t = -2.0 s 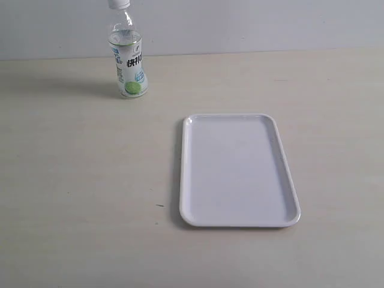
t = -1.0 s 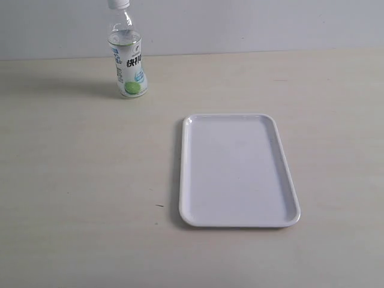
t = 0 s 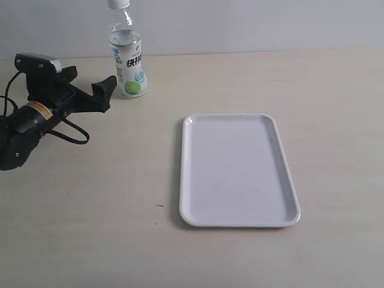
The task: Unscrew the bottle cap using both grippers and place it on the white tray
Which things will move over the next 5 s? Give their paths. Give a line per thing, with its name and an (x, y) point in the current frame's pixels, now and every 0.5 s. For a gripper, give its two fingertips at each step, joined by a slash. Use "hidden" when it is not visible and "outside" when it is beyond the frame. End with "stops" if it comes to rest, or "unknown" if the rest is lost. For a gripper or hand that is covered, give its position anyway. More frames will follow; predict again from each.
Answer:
clear plastic drink bottle: (127, 55) (127, 55) (127, 55) (127, 55) (133, 58) (141, 62) (145, 86) (147, 101) (148, 101) (151, 102) (156, 105)
white bottle cap: (119, 2) (119, 2) (119, 2) (119, 2) (129, 5) (143, 9) (156, 33) (162, 51) (164, 53) (168, 55) (175, 61)
robot's left gripper: (78, 70)/(116, 79) (103, 66)/(137, 77) (112, 56)/(144, 67) (111, 56)/(144, 67) (122, 58)/(143, 64) (139, 63)/(159, 75) (138, 89)/(155, 109) (140, 101)/(156, 125) (141, 100)/(156, 124) (145, 99)/(160, 125) (151, 101)/(165, 128)
robot's right gripper: outside outside outside outside outside outside outside outside outside outside (259, 51)/(268, 51)

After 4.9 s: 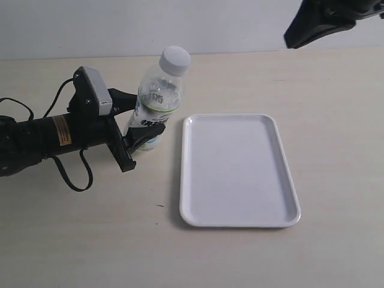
robot's right gripper: (282, 43)/(286, 44) (181, 42)/(217, 38) (154, 53)/(190, 46) (157, 63)/(193, 55) (156, 67)/(191, 59) (149, 64)/(186, 59) (158, 66)/(192, 60) (161, 65)/(187, 61) (162, 66)/(186, 60) (168, 71)/(180, 55) (172, 74)/(176, 52)

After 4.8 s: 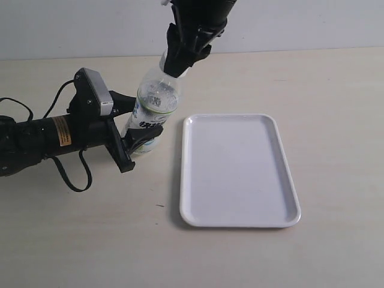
white bottle cap: (174, 62) (174, 62) (175, 62) (174, 59) (174, 57) (176, 59) (174, 56) stops
robot's right gripper: (170, 73)/(177, 53) (177, 75)/(174, 51) (184, 75)/(168, 50) (186, 71)/(164, 48) (186, 66)/(161, 44) (190, 69)/(154, 33) (179, 81)/(158, 40) (136, 47)/(162, 22) (144, 52)/(179, 38) (144, 50)/(180, 37) (155, 54)/(190, 40)

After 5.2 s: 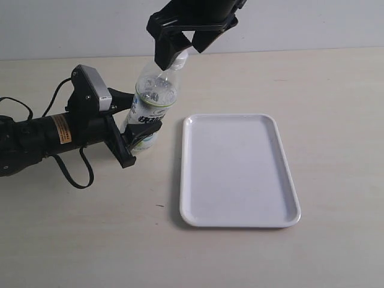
white bottle cap: (173, 55) (172, 55) (172, 55) (172, 55) (172, 55) (172, 55) (171, 54) (171, 53) (172, 51) (172, 49) (178, 31)
robot's right gripper: (160, 64)/(195, 49) (155, 63)/(189, 50) (159, 61)/(186, 52) (160, 61)/(185, 52) (161, 60)/(184, 52) (166, 64)/(182, 49) (172, 67)/(176, 45) (178, 68)/(169, 42) (184, 66)/(165, 42) (185, 60)/(161, 39) (192, 51)/(166, 27)

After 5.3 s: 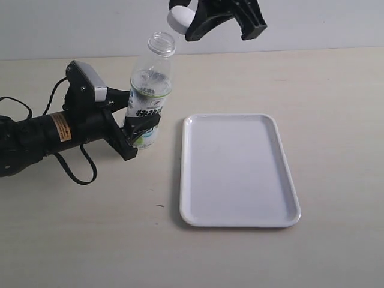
clear plastic drink bottle: (149, 94) (142, 86) (136, 90) (133, 92) (134, 92) (134, 92) (134, 93) (135, 94) (134, 96) (130, 100) (130, 100)
white bottle cap: (182, 20) (236, 14) (239, 83) (238, 140) (235, 164) (232, 163) (228, 164) stops
robot's left gripper: (142, 97)/(160, 119) (135, 92)/(155, 110) (128, 100)/(149, 114) (129, 100)/(149, 114) (129, 101)/(150, 114) (129, 101)/(150, 114) (129, 101)/(150, 114) (130, 101)/(151, 116) (130, 101)/(152, 116) (132, 102)/(156, 121) (118, 108)/(144, 128)
robot's right gripper: (191, 39)/(176, 8) (221, 25)/(241, 6) (226, 103)/(248, 91) (224, 142)/(247, 133) (223, 169)/(244, 160) (221, 169)/(245, 160) (216, 159)/(250, 142) (223, 153)/(255, 132) stops

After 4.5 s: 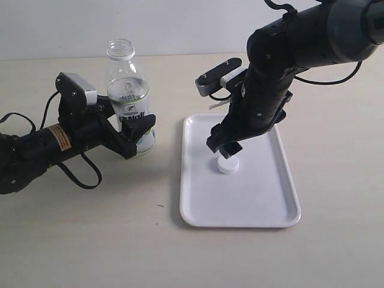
robot's left gripper: (132, 101)/(156, 119) (119, 107)/(145, 127) (104, 115)/(131, 136) (93, 111)/(121, 135) (98, 107)/(99, 108) (19, 72)/(19, 72) outside outside outside outside outside
robot's right gripper: (223, 153)/(254, 132) (223, 154)/(255, 132) (222, 135)/(255, 113) (222, 127)/(256, 104) (230, 122)/(248, 110) (243, 108)/(243, 108) (243, 111)/(243, 111) (243, 111)/(243, 110) (243, 111)/(243, 110) (243, 110)/(243, 110) (240, 106)/(240, 106)

